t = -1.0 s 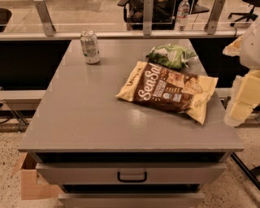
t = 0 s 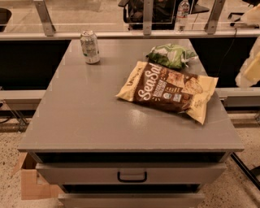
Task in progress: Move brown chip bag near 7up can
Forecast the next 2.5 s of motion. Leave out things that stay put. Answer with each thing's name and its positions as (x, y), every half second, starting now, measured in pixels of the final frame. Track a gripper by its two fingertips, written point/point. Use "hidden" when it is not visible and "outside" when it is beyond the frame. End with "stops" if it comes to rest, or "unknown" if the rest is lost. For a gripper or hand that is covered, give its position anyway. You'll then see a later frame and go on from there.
robot gripper with yellow fingers: (240, 84)/(236, 24) (256, 65)/(258, 3) outside (185, 97)/(191, 59) (181, 100)/(186, 66) (180, 99)/(186, 65)

